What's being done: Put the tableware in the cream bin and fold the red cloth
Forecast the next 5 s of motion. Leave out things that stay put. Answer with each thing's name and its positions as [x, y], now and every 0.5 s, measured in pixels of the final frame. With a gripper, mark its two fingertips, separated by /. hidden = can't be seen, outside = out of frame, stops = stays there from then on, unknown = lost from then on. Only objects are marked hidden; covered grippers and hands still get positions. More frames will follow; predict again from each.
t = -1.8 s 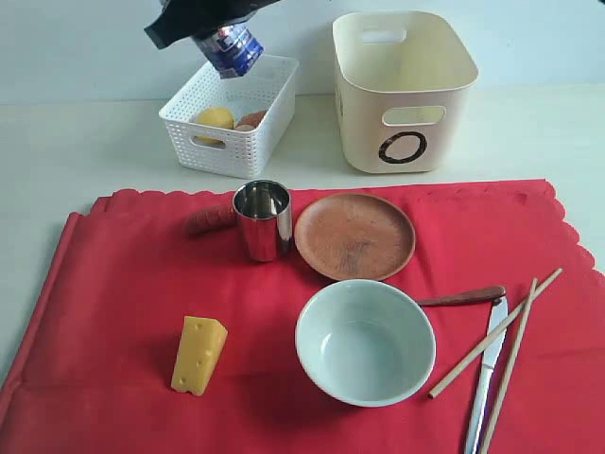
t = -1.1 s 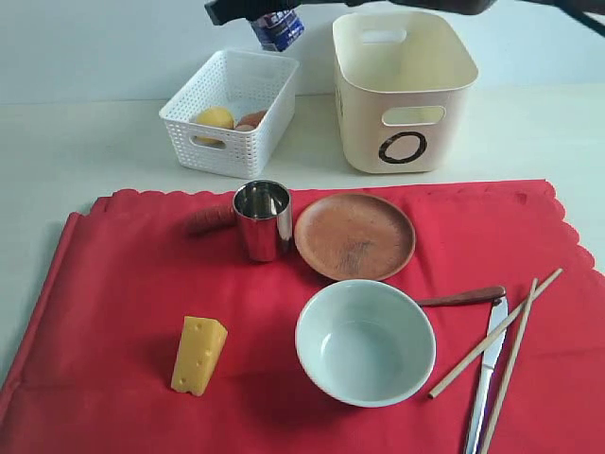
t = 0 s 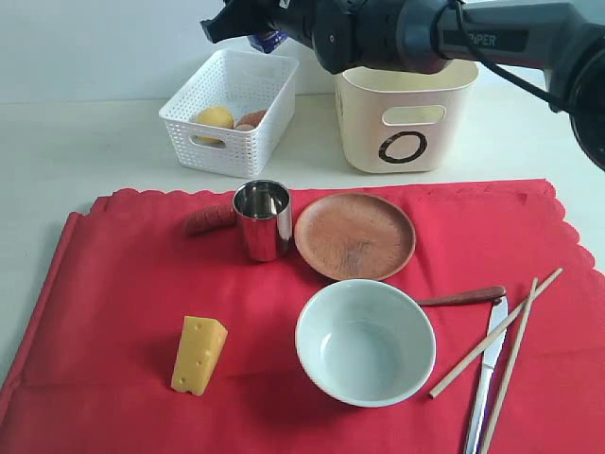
blue and white milk carton: [263, 26] [263, 25] [264, 23] [264, 23] [266, 18] [255, 53] [240, 99] [239, 119] [241, 127] hidden hidden
black robot gripper: [206, 34]/[241, 13] [207, 35]/[242, 13] [208, 37]/[242, 13] [209, 37]/[243, 13] [215, 43]/[238, 9] [219, 39]/[236, 4] [220, 35]/[236, 2] [252, 19]/[266, 1] [243, 57]/[259, 44] [205, 157]/[220, 135] [199, 213]/[191, 198]

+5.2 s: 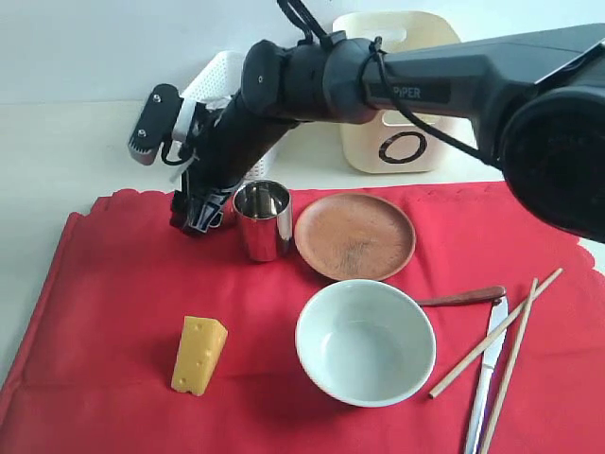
red sausage: [216, 218] [216, 218] [216, 218] hidden hidden hidden [194, 156] [180, 93] [239, 55] [215, 39] [225, 61]
steel cup: [263, 220] [264, 219] [266, 219] [268, 223] [270, 227] stops
black robot gripper: [197, 233]/[178, 221] [205, 250]/[187, 233] [210, 231]/[187, 218] [212, 242]/[193, 223] [215, 253]/[199, 228] [216, 262]/[204, 232] [176, 197]/[172, 166] [148, 132]/[159, 99] [209, 83]/[222, 51] [197, 70]/[197, 35] [200, 76]/[202, 41]

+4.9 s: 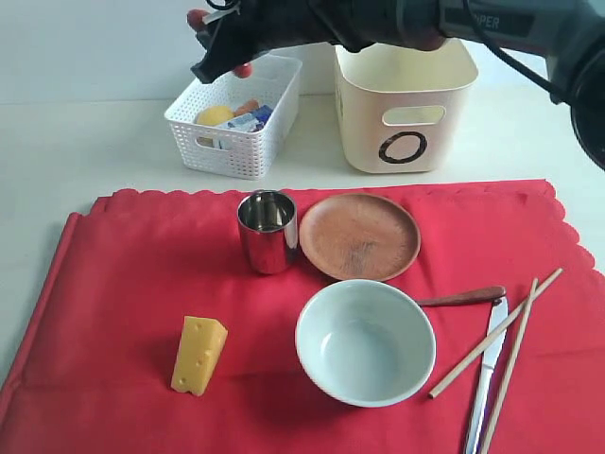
red sausage: [219, 44] [247, 127] [247, 127] hidden hidden hidden hidden hidden hidden hidden [247, 127]
yellow cheese wedge: [199, 355] [199, 355] [199, 355] [199, 355] [199, 355] [199, 355] [199, 355] [186, 343] [172, 305] [182, 196] [193, 87]
black robot gripper: [199, 78]/[202, 42] [203, 68]/[201, 40] [249, 134]/[249, 103] [244, 252]/[242, 218] [225, 321]/[219, 287] [218, 335]/[209, 301] [211, 350]/[199, 314] [201, 350]/[182, 317] [193, 324]/[167, 294] [193, 227]/[182, 192] [193, 130]/[196, 90]

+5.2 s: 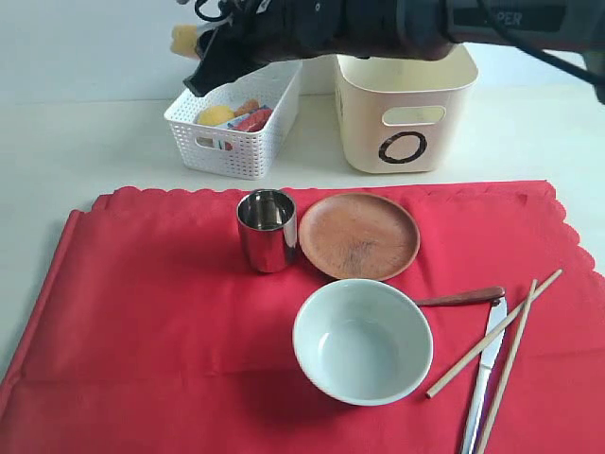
yellow cheese wedge: [197, 43] [200, 78] [204, 113] [205, 127] stops
black robot gripper: [193, 91]/[202, 49] [192, 89]/[202, 48] [192, 87]/[201, 48] [217, 79]/[222, 45] [260, 68]/[257, 41] [302, 57]/[292, 38] [306, 99]/[297, 80] [309, 141]/[302, 122] [298, 181]/[294, 158] [265, 219]/[268, 184] [271, 218]/[281, 191]

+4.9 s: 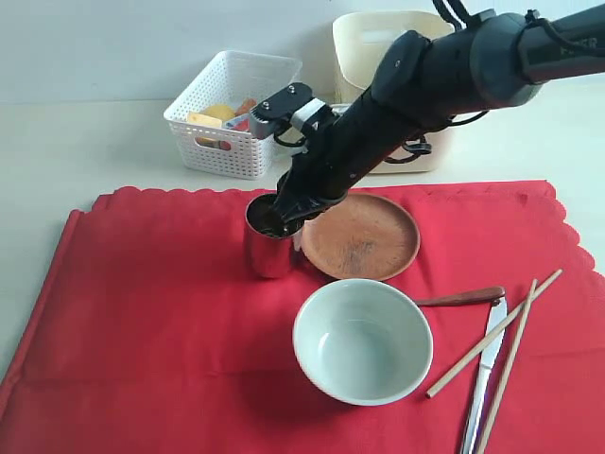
steel cup: [273, 236] [251, 184] [246, 166] [273, 61] [322, 24] [377, 4] [387, 33] [394, 69] [406, 95] [385, 98] [374, 97]
black robot gripper: [274, 230]/[283, 201] [257, 173]/[272, 151] [250, 154]/[267, 133] [280, 52]/[284, 34] [328, 19]/[328, 8] [382, 3]/[379, 1] [379, 29]/[378, 15] [375, 43]/[377, 32] [374, 47]/[374, 35] [374, 37]/[374, 26] [401, 17]/[400, 9]

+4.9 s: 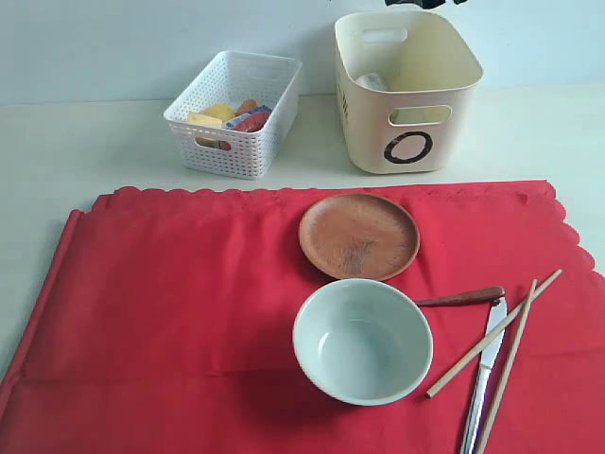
brown wooden plate: [359, 237] [359, 237] [359, 237] [359, 237] [343, 245] [330, 254] [327, 262] [320, 265] [298, 268] [266, 195] [300, 103]
black robot gripper: [388, 3]/[389, 0] [452, 72]/[443, 47] [460, 160]/[444, 123] [415, 225]/[396, 187] [387, 244]/[371, 207] [373, 242]/[361, 204] [369, 243]/[359, 205] [362, 243]/[355, 207] [345, 238]/[347, 224] [318, 169]/[320, 158] [354, 85]/[356, 75]

